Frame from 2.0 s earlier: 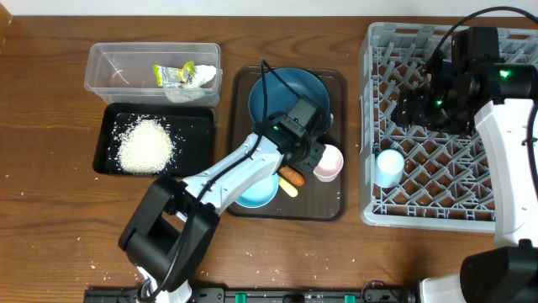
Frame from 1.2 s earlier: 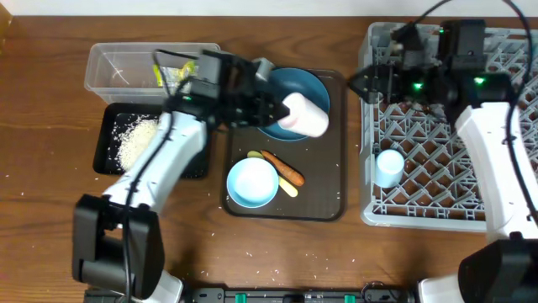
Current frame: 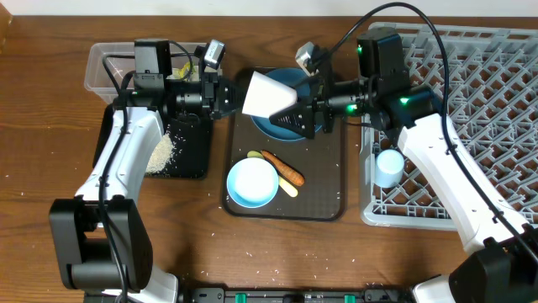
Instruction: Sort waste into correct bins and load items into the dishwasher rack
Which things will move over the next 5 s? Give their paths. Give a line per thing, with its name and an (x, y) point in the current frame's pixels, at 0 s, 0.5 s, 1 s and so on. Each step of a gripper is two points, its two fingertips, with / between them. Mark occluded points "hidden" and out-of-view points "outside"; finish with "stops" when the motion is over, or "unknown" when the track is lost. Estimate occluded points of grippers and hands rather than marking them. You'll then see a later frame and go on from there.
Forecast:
pink cup: (268, 97) (266, 98) (294, 91) (374, 97) (440, 136) (435, 146) (441, 157) (455, 153) (459, 155) (456, 164) (442, 173)
robot's left gripper: (259, 95)/(259, 94) (257, 94)/(258, 94) (258, 95)/(259, 93) (252, 93)/(255, 90) (253, 114)/(262, 112) (250, 122)/(260, 121) (244, 122)/(253, 121) (241, 123)/(251, 123) stops
robot's right gripper: (270, 119)/(279, 96) (268, 113)/(275, 95) (296, 100)/(304, 87) (373, 108)/(391, 109) (436, 141)/(462, 151) (426, 143)/(451, 152) (428, 164)/(454, 173) (450, 146)/(475, 157) (450, 150)/(475, 161) (447, 160)/(472, 172) (437, 161)/(473, 177)

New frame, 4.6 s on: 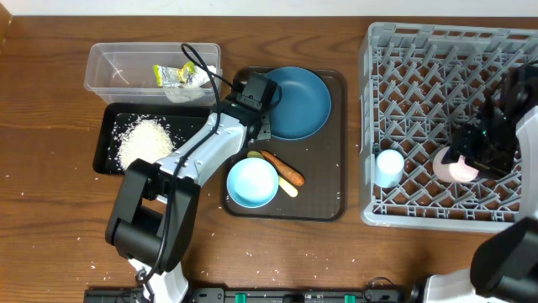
pink cup: (456, 165) (438, 175) stops
robot's left gripper: (240, 126)/(252, 125) (240, 126)/(252, 125) (236, 133)/(248, 132) (225, 146)/(244, 146) (250, 170)/(269, 176) (261, 173)/(280, 180) (234, 165)/(253, 167) (210, 160)/(230, 159) (179, 156)/(199, 151) (169, 155)/(188, 148) (169, 155)/(188, 148)
robot's right gripper: (446, 161)/(471, 172) (437, 157)/(473, 174) (431, 113)/(464, 127) (355, 93)/(388, 92) (329, 96)/(362, 91) (332, 95)/(363, 91) (303, 113)/(332, 108) (275, 140)/(299, 134) (260, 173)/(277, 168) (268, 183)/(279, 180) (274, 182)/(274, 182)

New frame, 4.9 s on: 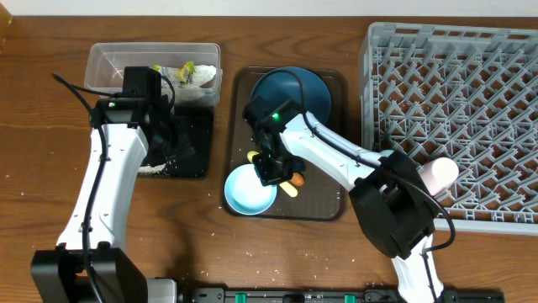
light blue bowl: (250, 189) (269, 136) (380, 58) (446, 26) (439, 49) (426, 56) (411, 74) hidden (408, 78) stops
robot's left gripper: (169, 155)/(188, 148) (169, 155)/(188, 148) (169, 151)/(188, 145) (169, 144)/(188, 138) (169, 143)/(188, 137) (169, 142)/(188, 136) (169, 142)/(188, 136) (201, 157)/(221, 155) (256, 163)/(282, 167) (265, 165)/(291, 159) (274, 168)/(300, 163)
robot's right gripper: (273, 183)/(273, 183) (298, 128)/(298, 128) (434, 37)/(434, 37) (467, 32)/(467, 32) (450, 43)/(450, 43) (423, 49)/(432, 44) (381, 46)/(402, 35) (375, 52)/(420, 37) (371, 76)/(414, 74) (376, 77)/(417, 79) (375, 78)/(417, 80)

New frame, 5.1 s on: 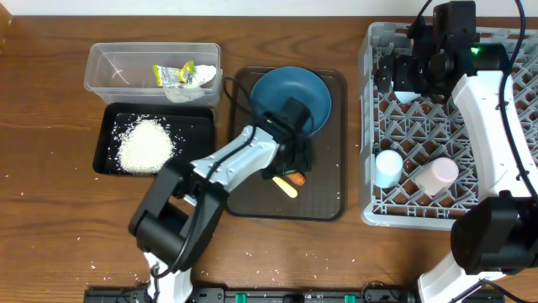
orange carrot: (284, 168) (289, 167) (285, 156) (221, 130) (168, 120) (167, 138) (169, 143) (171, 143) hidden (171, 143) (171, 143)
robot's left gripper: (277, 171)/(302, 166) (285, 170)/(295, 168) (279, 156)/(288, 154) (207, 132)/(216, 128) (154, 130)/(162, 124) (161, 148)/(169, 141) (159, 156)/(177, 146) (173, 136)/(201, 130) (195, 128)/(226, 123) (174, 132)/(203, 122) (173, 132)/(203, 122)
robot's right gripper: (376, 78)/(417, 80) (376, 80)/(417, 82) (376, 80)/(417, 83) (376, 80)/(417, 83) (376, 81)/(417, 83) (376, 82)/(417, 84) (376, 82)/(417, 85) (362, 84)/(402, 84) (316, 68)/(348, 69) (312, 92)/(337, 95) (318, 101)/(328, 102)

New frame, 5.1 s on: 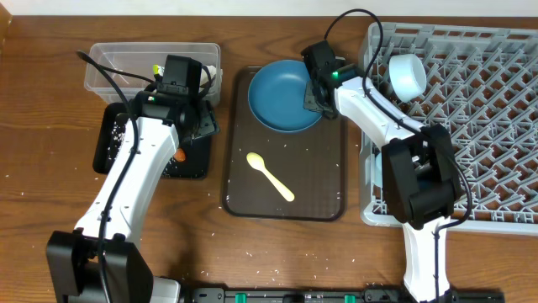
dark blue plate: (288, 96) (294, 82) (322, 61) (439, 13) (523, 55) hidden hidden hidden (509, 82) (494, 67) (458, 88)
robot's right gripper: (320, 101)/(326, 102) (322, 100)/(322, 100) (367, 45)/(367, 45) (477, 31)/(477, 31) outside outside outside outside outside (484, 30)/(495, 23) (446, 26)/(468, 12)

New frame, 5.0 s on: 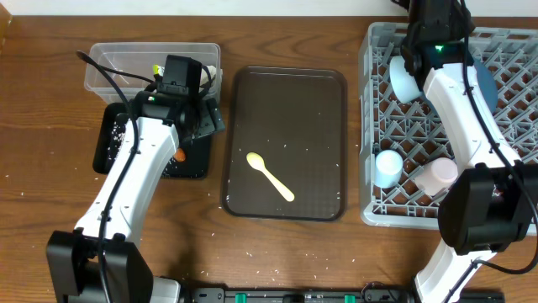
yellow plastic spoon: (270, 176) (270, 176) (270, 176) (270, 176) (270, 176) (270, 176) (270, 176) (261, 173) (256, 174) stops
robot's left gripper: (168, 134)/(208, 120) (168, 134)/(208, 120) (168, 134)/(208, 120) (157, 132)/(198, 120) (129, 139)/(169, 122) stops
robot's right gripper: (446, 26)/(468, 12) (385, 55)/(423, 38) (279, 107)/(299, 92) (238, 157)/(254, 142) (248, 159)/(263, 148) (250, 165)/(264, 156) (251, 172)/(265, 163) (255, 168)/(257, 166) (242, 164)/(257, 155) (237, 164)/(249, 156) (236, 165)/(236, 165)

